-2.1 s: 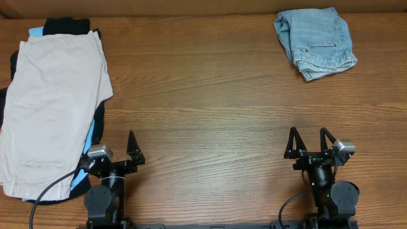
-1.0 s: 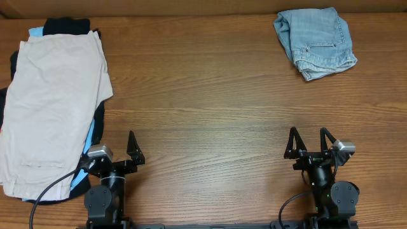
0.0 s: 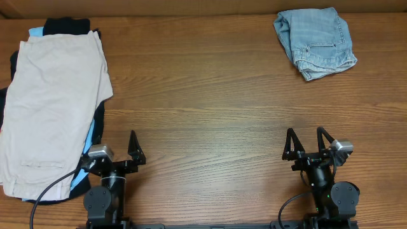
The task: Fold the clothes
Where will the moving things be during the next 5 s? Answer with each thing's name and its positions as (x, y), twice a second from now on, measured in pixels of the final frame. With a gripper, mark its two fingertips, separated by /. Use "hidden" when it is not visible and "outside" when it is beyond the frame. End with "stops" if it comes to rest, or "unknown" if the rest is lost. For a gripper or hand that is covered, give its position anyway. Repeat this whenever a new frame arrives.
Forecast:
beige shorts: (52, 111) (52, 111) (52, 111) (52, 111) (52, 111) (52, 111) (52, 111) (52, 111) (55, 108) (87, 99) (159, 95)
robot's left gripper: (100, 137)/(133, 132) (95, 130)/(131, 128) (86, 96)/(126, 94) (75, 67)/(114, 66) outside/(30, 64) outside/(25, 100) outside/(15, 109) (16, 115)/(19, 113) (43, 85)/(44, 85) (165, 64)/(165, 64) (248, 90)/(271, 105)
robot's right gripper: (290, 129)/(318, 128) (291, 129)/(320, 124) (299, 110)/(332, 107) (278, 79)/(307, 82) (261, 81)/(284, 86) (262, 83)/(283, 88) (263, 85)/(282, 89) (263, 84)/(282, 88) (265, 83)/(282, 88) (311, 67)/(329, 78) (349, 65)/(365, 81)

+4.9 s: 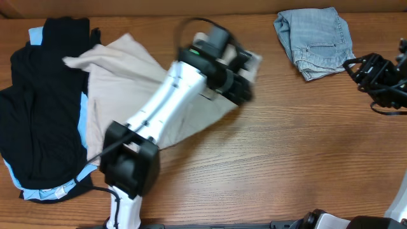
beige shorts: (156, 95) (167, 94) (168, 94) (170, 95) (170, 98) (187, 116) (198, 129) (198, 129) (198, 129) (198, 129) (200, 123)
robot's left gripper: (241, 90)/(252, 96) (213, 47)/(242, 57) (137, 21)/(170, 21) (115, 26)/(149, 24) (112, 26)/(147, 25) (113, 31)/(147, 31) (128, 23)/(161, 29) (171, 46)/(196, 49) (176, 61)/(194, 61) (182, 69)/(191, 69) (203, 58)/(203, 59)
robot's right gripper: (344, 65)/(360, 80) (340, 68)/(358, 81) (227, 71)/(250, 63) (190, 101)/(208, 91) (220, 119)/(220, 119) (235, 159)/(235, 159) (228, 166)/(259, 167) (245, 134)/(274, 141) (255, 130)/(279, 138) stops

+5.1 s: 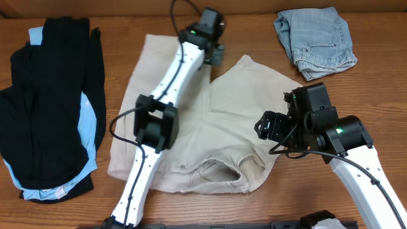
beige shorts: (200, 122) (205, 119) (208, 118) (208, 118) (208, 118) (209, 114) (203, 86) (197, 84) (192, 83) stops
robot's left gripper: (212, 55)/(213, 55) (212, 66)/(237, 75) (203, 80)/(232, 88) (193, 105)/(223, 115) (174, 140)/(204, 147) (152, 148)/(181, 150) (133, 99)/(160, 103) (123, 80)/(153, 87) (146, 128)/(178, 124) (149, 150)/(180, 142) (160, 135)/(166, 133)
robot's right gripper: (256, 128)/(280, 136) (258, 117)/(281, 125) (265, 114)/(288, 123) (274, 110)/(298, 122) (273, 110)/(298, 122) (273, 110)/(299, 121) (274, 100)/(300, 111) (271, 96)/(297, 107) (268, 96)/(295, 108) (268, 98)/(296, 107) (265, 96)/(290, 104)

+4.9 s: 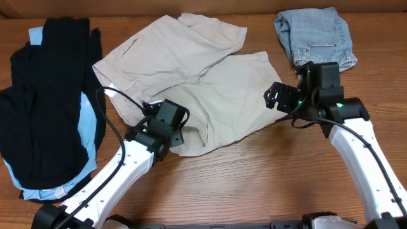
beige shorts: (192, 83) (193, 90) (191, 92) (192, 94) (198, 106) (204, 121) (208, 124) (207, 113) (200, 99) (192, 93) (188, 94)
robot's left gripper: (154, 137)/(173, 131) (150, 149)/(151, 149) (149, 146)/(150, 146) (151, 144)/(151, 144) (150, 156)/(151, 156) (158, 186)/(158, 186) (152, 203)/(152, 203) (142, 161)/(142, 161) (121, 129)/(122, 128) (105, 110)/(115, 94) (96, 105)/(122, 86)
robot's right gripper: (265, 95)/(292, 103) (274, 107)/(286, 112) (274, 130)/(285, 136) (280, 136)/(280, 136) (300, 154)/(300, 154) (307, 165)/(307, 165) (327, 155)/(327, 155) (300, 74)/(300, 74) (260, 54)/(260, 54) (239, 46)/(250, 49) (252, 72)/(276, 82)

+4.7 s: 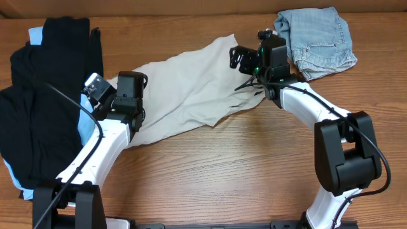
beige shorts: (189, 93) (188, 95) (187, 97) (195, 102) (222, 112) (225, 115) (225, 115) (225, 115) (226, 115) (222, 113) (201, 104)
robot's left gripper: (99, 110)/(119, 86) (99, 99)/(128, 85) (109, 108)/(139, 97) (114, 113)/(144, 102) (118, 118)/(149, 110) (107, 110)/(137, 104) (130, 115)/(155, 115) (133, 118)/(157, 119) (158, 119)/(159, 120) (149, 100)/(150, 100) (135, 90)/(136, 90)
robot's right gripper: (233, 52)/(256, 58) (256, 76)/(280, 86) (255, 91)/(263, 94) (281, 117)/(281, 117) (308, 126)/(311, 129) (299, 104)/(324, 117) (289, 93)/(314, 102) (286, 95)/(310, 104) (287, 92)/(309, 100) (287, 94)/(296, 98) (279, 94)/(279, 94)

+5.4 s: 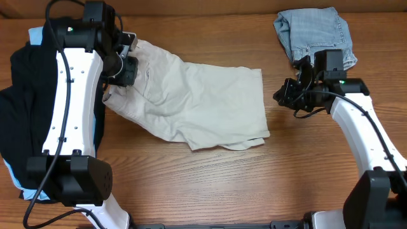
beige shorts: (189, 100) (188, 100) (197, 101) (216, 104) (220, 105) (221, 105) (221, 105) (221, 105) (222, 102) (227, 94) (230, 90)
robot's left gripper: (128, 81)/(129, 81) (127, 81)/(129, 81) (147, 77)/(148, 78) (196, 77)/(197, 78) (226, 101)/(247, 114) (206, 64)/(236, 76) (169, 54)/(202, 62) (163, 56)/(196, 64) (162, 57)/(194, 65) stops
robot's right gripper: (274, 97)/(274, 97) (268, 99)/(268, 99) (256, 118)/(256, 118) (255, 120)/(255, 120) (252, 117)/(256, 119) (258, 106)/(275, 117) (240, 107)/(263, 111) (245, 108)/(271, 111) (244, 112)/(250, 112) (245, 86)/(246, 87) (260, 91)/(264, 92)

